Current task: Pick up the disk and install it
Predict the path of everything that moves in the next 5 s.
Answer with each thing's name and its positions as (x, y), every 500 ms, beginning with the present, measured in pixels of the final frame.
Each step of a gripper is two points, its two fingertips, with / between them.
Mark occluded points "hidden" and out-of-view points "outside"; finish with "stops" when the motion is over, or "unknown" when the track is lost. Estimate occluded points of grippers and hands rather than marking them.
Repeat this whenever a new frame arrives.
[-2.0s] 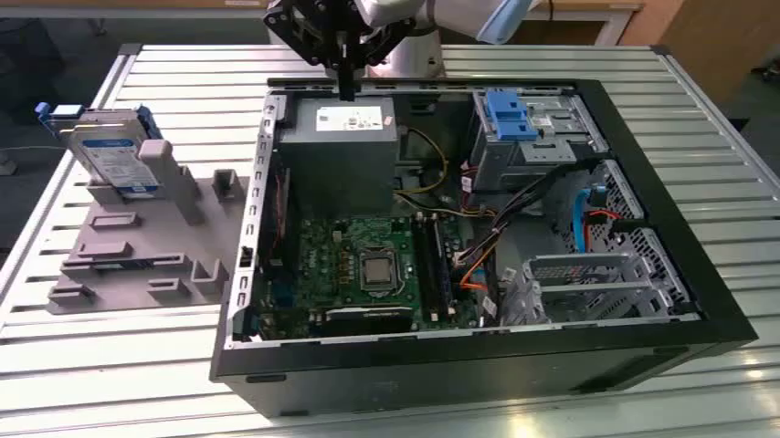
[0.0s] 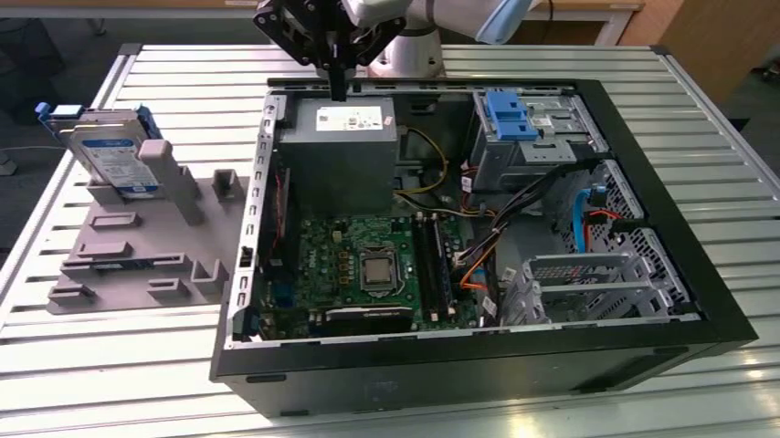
gripper: (344, 98)/(343, 98) (343, 99)/(342, 99) (341, 99)/(341, 99) (339, 99)/(339, 99) (337, 99)/(336, 99) (334, 99)/(334, 99) (332, 99)/(331, 99) (332, 99)/(331, 99) (331, 99)/(330, 99) (327, 99)/(327, 99) (322, 97)/(321, 97)

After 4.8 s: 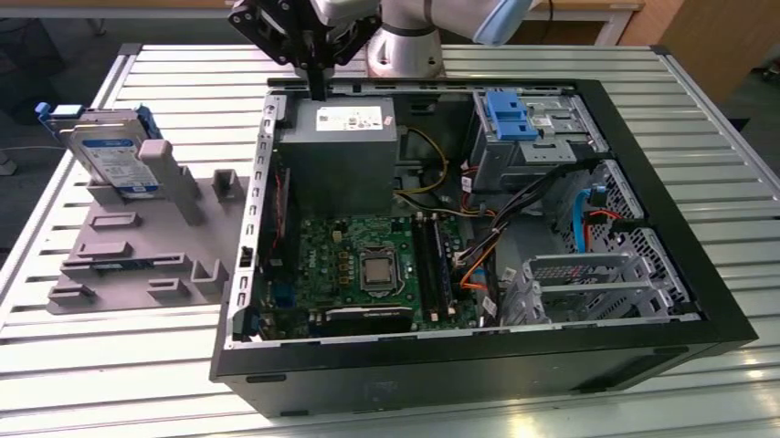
gripper: (324, 98)/(323, 98) (320, 97)/(319, 97) (319, 97)/(319, 97) (317, 97)/(317, 97) (315, 97)/(314, 97) (312, 98)/(311, 98) (310, 98)/(309, 98) (308, 98)/(307, 98) (306, 98)/(305, 98) stops

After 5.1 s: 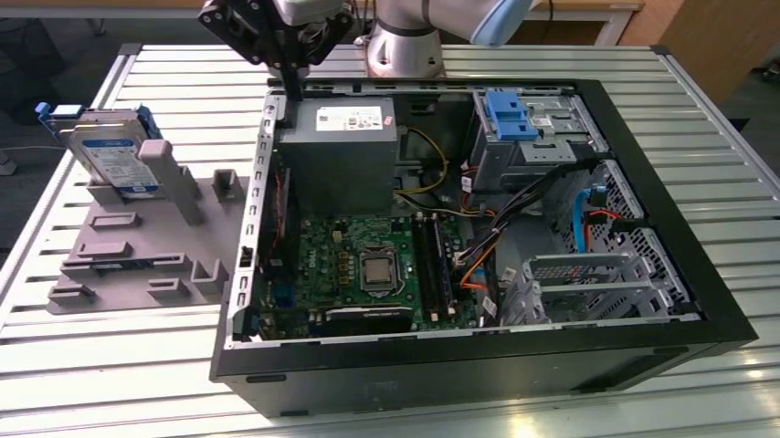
gripper: (301, 98)/(300, 98) (299, 98)/(298, 98) (295, 98)/(295, 98) (293, 97)/(293, 97) (292, 97)/(292, 97) (291, 97)/(290, 97) (288, 97)/(288, 97) (285, 96)/(284, 96) (281, 96)/(281, 96) (278, 96)/(277, 96) (274, 95)/(274, 95)

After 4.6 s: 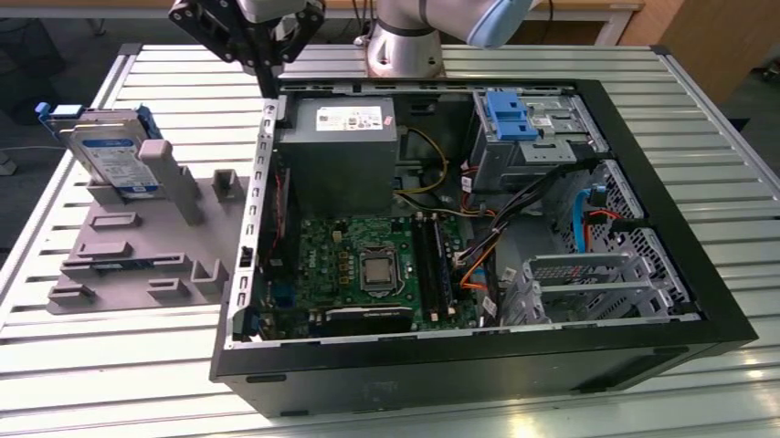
gripper: (277, 96)/(276, 96) (274, 95)/(273, 95) (270, 95)/(269, 95) (267, 95)/(266, 95) (263, 94)/(262, 94) (257, 93)/(257, 93) (251, 92)/(251, 92) (245, 89)/(245, 89) (239, 86)/(238, 86) (230, 84)/(229, 84) (226, 83)/(226, 83)

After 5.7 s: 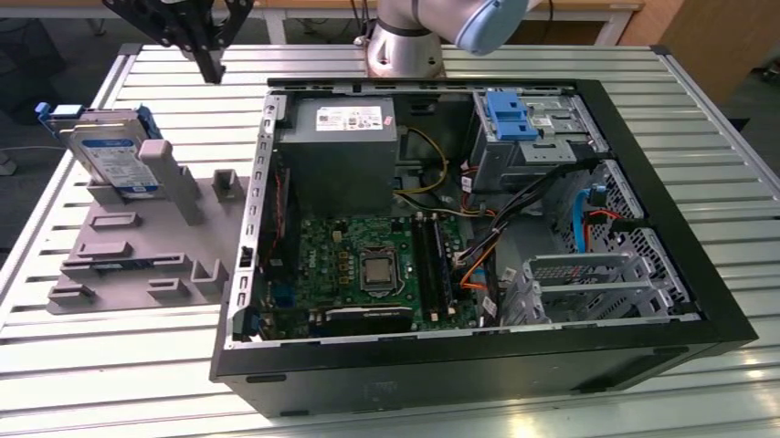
gripper: (218, 81)/(218, 81) (198, 77)/(197, 77) (182, 74)/(181, 74) (180, 74)/(179, 74) (180, 74)/(179, 74) (179, 74)/(179, 74) (172, 73)/(172, 73) (152, 73)/(152, 73) (133, 74)/(133, 74) stops

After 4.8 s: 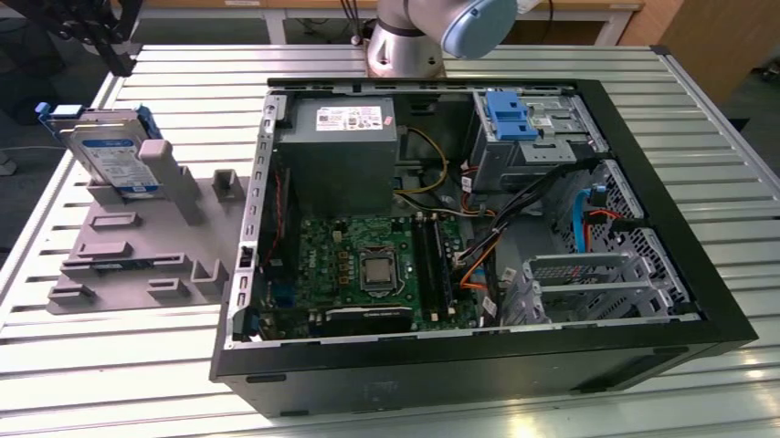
gripper: (130, 74)/(130, 74) (130, 74)/(130, 74) (129, 74)/(129, 74) (109, 75)/(109, 75) (86, 76)/(86, 76) (77, 77)/(76, 77) stops

